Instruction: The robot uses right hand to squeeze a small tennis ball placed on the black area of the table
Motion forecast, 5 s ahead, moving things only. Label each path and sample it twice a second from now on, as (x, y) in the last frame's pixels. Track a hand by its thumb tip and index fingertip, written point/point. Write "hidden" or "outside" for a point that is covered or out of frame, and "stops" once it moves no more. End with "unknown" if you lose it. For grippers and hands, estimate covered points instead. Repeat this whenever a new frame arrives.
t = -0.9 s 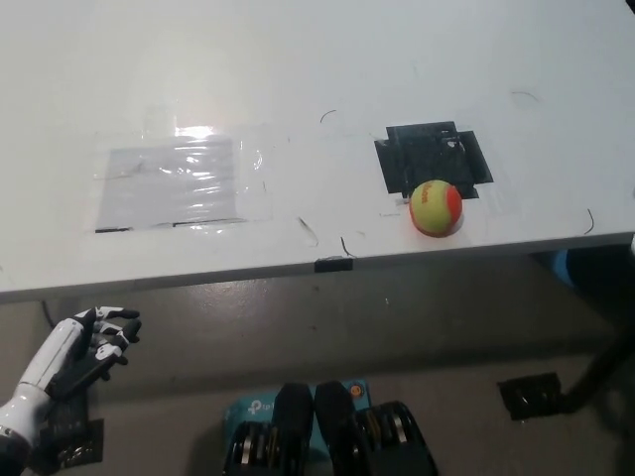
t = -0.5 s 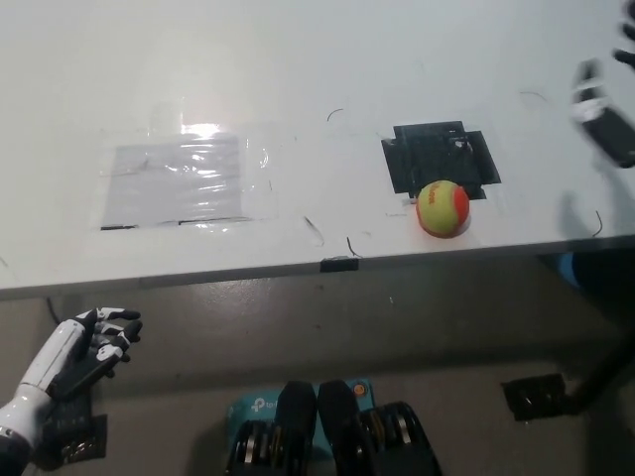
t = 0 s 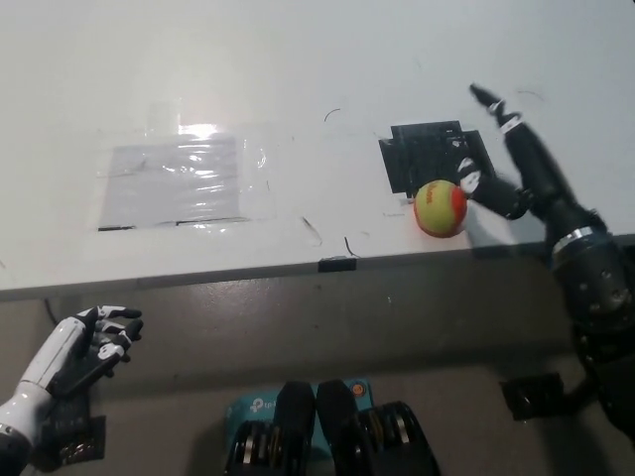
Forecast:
yellow and orange tennis ball: (440, 208) (440, 208) (453, 201) (457, 196) (450, 198) (470, 210) (501, 206) (539, 195) (590, 166) (598, 150) (578, 136)
left robot hand: (141, 321)/(142, 313) (142, 321)/(140, 310) (146, 313)/(144, 302) (147, 299)/(149, 294) (141, 283)/(152, 292) (138, 285)/(151, 299) (137, 294)/(149, 308) (135, 299)/(148, 313) (138, 300)/(148, 311) (140, 295)/(150, 303) (142, 292)/(152, 298)
right robot hand: (459, 150)/(471, 86) (417, 190)/(433, 128) (424, 190)/(443, 141) (425, 190)/(443, 149) (418, 193)/(430, 163) (440, 195)/(454, 182) (482, 180)/(501, 173) (529, 169)/(565, 165) (604, 139)/(612, 131) (622, 131)/(615, 110) (599, 115)/(592, 93)

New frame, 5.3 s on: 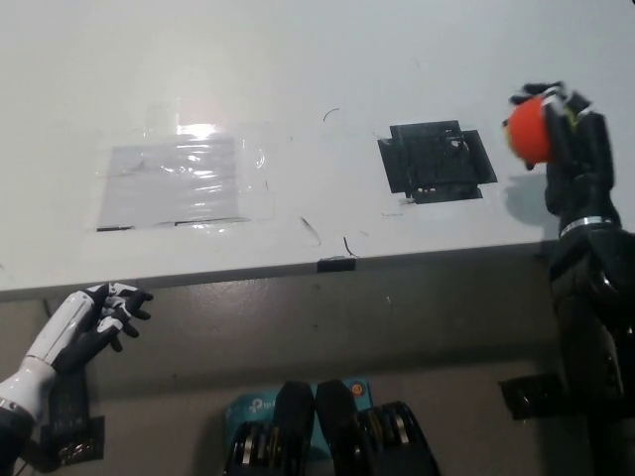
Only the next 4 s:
yellow and orange tennis ball: (540, 130) (479, 213) (457, 190) (445, 181) (435, 179) (434, 176) stops
left robot hand: (144, 292)/(153, 297) (138, 296)/(151, 304) (142, 297)/(153, 307) (149, 299)/(156, 304) (152, 298)/(159, 302) (145, 302)/(156, 310) (140, 311)/(152, 320) (140, 314)/(151, 323) (141, 317)/(151, 325)
right robot hand: (549, 97)/(556, 87) (459, 182)/(480, 178) (424, 174)/(443, 154) (412, 182)/(422, 141) (400, 199)/(407, 136) (391, 208)/(404, 126) (441, 174)/(462, 79) (518, 128)/(546, 36) outside

